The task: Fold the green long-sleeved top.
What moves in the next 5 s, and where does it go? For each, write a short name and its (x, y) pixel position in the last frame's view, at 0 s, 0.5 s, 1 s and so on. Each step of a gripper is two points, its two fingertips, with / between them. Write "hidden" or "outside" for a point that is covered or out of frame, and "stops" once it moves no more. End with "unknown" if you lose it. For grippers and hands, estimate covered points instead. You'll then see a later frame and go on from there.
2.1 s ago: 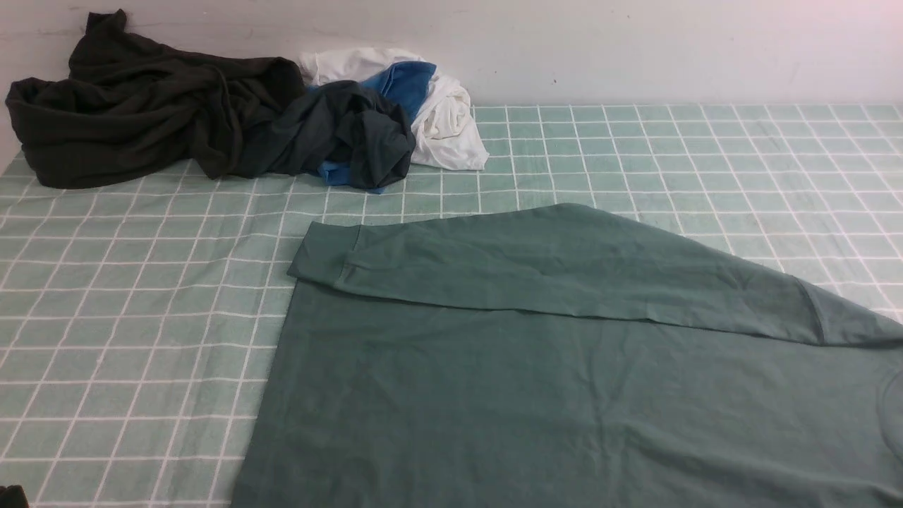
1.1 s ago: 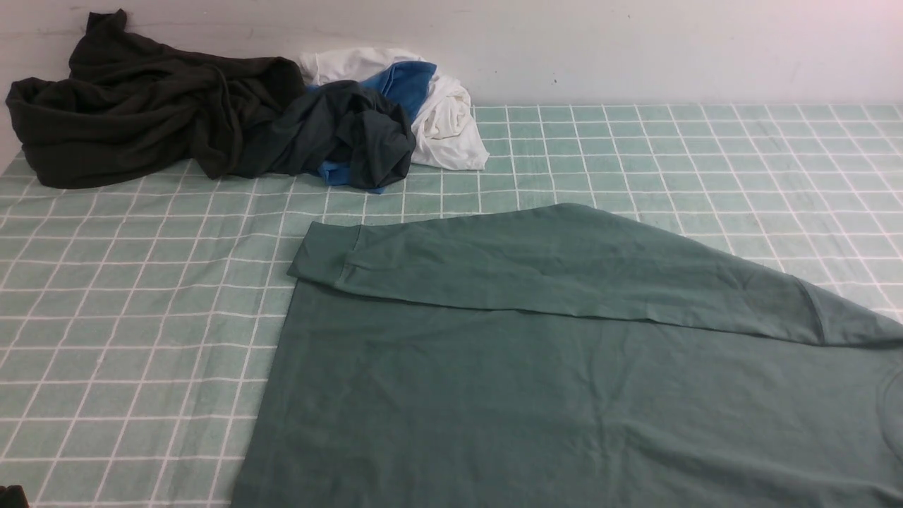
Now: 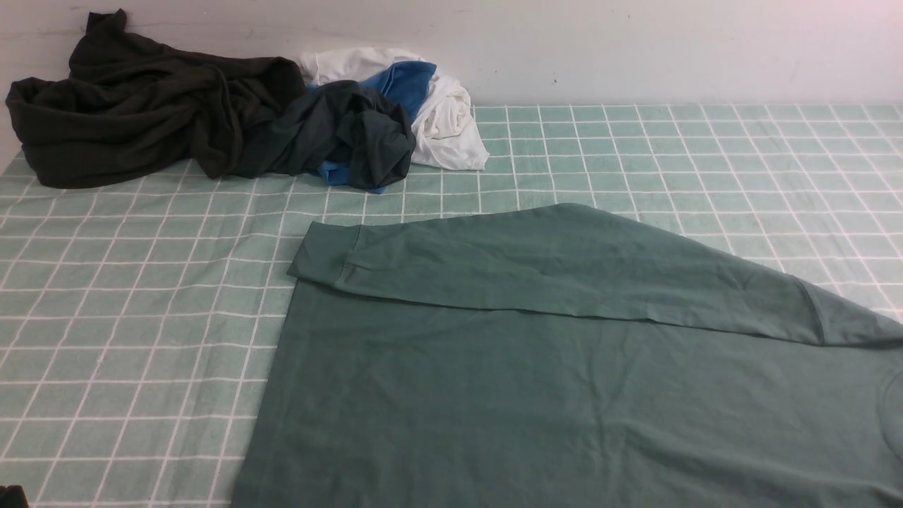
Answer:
robot's left gripper: (17, 507)/(17, 507) (48, 505)/(48, 505) (93, 460)/(93, 460) (97, 437)/(97, 437) (54, 450)/(54, 450) outside outside outside (283, 490)/(284, 491) (288, 462)/(288, 463) (300, 451)/(300, 452)

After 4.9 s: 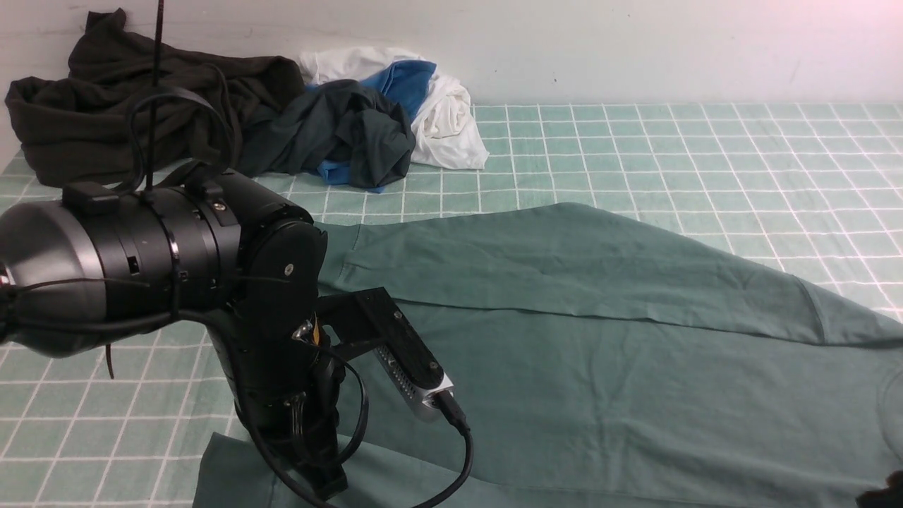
robot's left gripper: (300, 451)/(300, 452) (300, 451)/(300, 452) (309, 433)/(310, 434) (369, 319)/(370, 321) (349, 241)/(381, 274) (263, 227)/(309, 238) (286, 264)/(308, 268) (295, 267)/(297, 267) (280, 264)/(322, 269) (300, 258)/(303, 259) (292, 246)/(296, 246)
robot's right gripper: outside outside outside outside outside (878, 398)/outside stops

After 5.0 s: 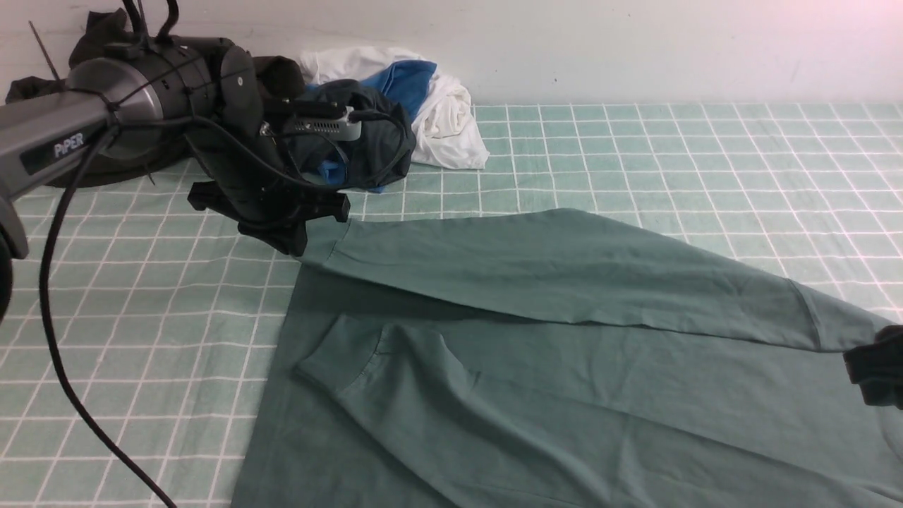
green long-sleeved top: (570, 381) (570, 389) (570, 392) (570, 392) (570, 392) (569, 393) (562, 397) (554, 400) stops
robot's left gripper: (292, 246)/(296, 246) (257, 407)/(262, 408) outside outside outside outside outside outside outside outside outside
robot's right gripper: (874, 393)/outside (859, 394)/outside (852, 409)/(901, 402) (835, 469)/(878, 456) (825, 473)/(865, 454) (825, 473)/(865, 454) outside/(846, 490) outside outside outside outside

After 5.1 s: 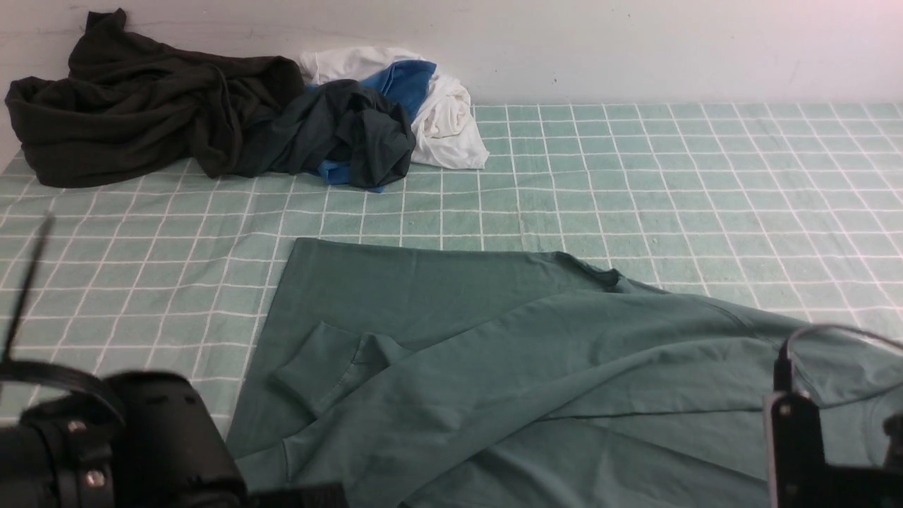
green long-sleeved top: (553, 401) (556, 368) (559, 336) (550, 337) (550, 337) (550, 337) (550, 337) (551, 338) (552, 338) (579, 329) (588, 313)
robot's left gripper: outside (232, 287)/(234, 289) (282, 218)/(283, 220) (262, 198)/(286, 217) (261, 231)/(281, 240) (282, 391)/(282, 391) (284, 401)/(284, 401) (286, 403)/(286, 403) (286, 403)/(286, 403) (293, 345)/(293, 345) (163, 199)/(163, 199)
robot's right gripper: outside (819, 308)/(820, 305) (752, 265)/(754, 262) (710, 243)/(741, 223) (587, 293)/(617, 278) (804, 244)/(836, 236) outside outside (901, 382)/outside outside (851, 114)/(858, 112)

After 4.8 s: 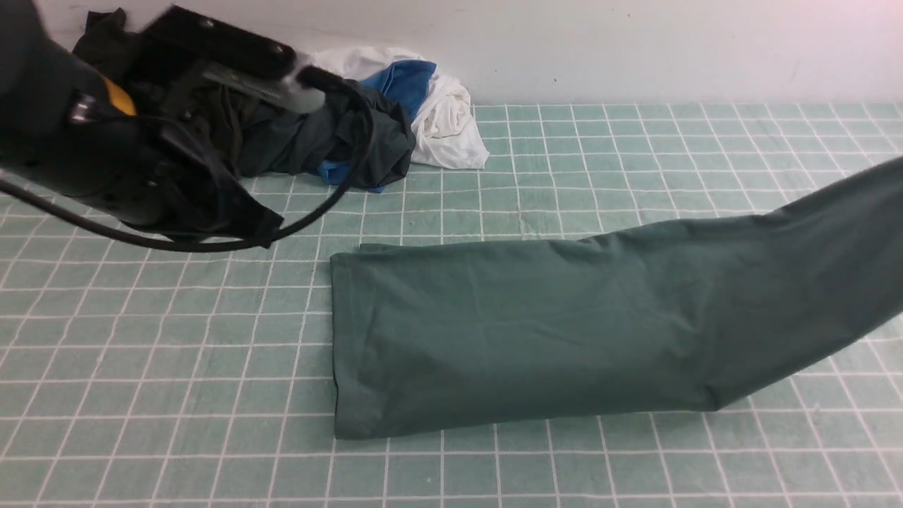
green long-sleeved top: (618, 313) (542, 313) (525, 324) (507, 334) stops
robot's left gripper: (234, 219)/(234, 219) (13, 285)/(13, 285) outside outside outside stops
robot's right gripper: outside (540, 185)/(545, 182) (375, 287)/(401, 275) (511, 234)/(546, 213) (730, 224)/(730, 224) outside outside outside outside outside outside

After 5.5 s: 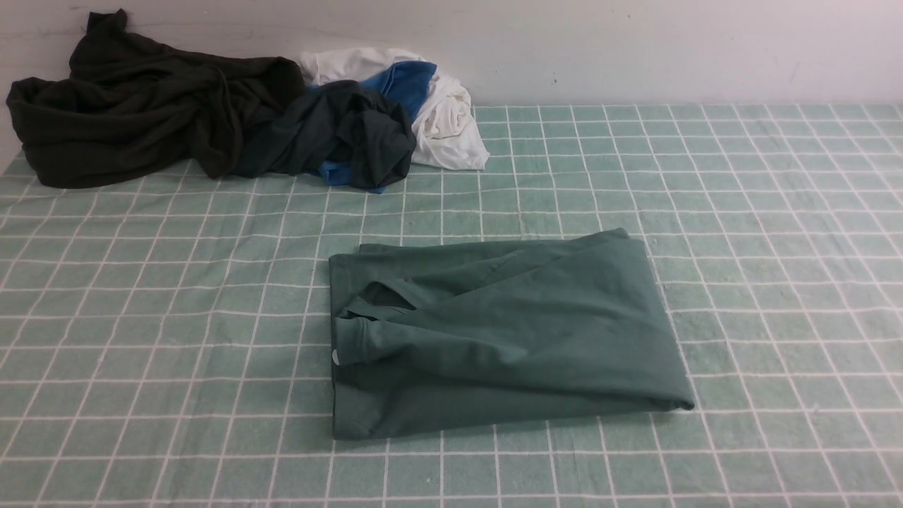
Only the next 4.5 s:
robot's left gripper: outside outside outside outside outside (14, 507)/(14, 507) stops

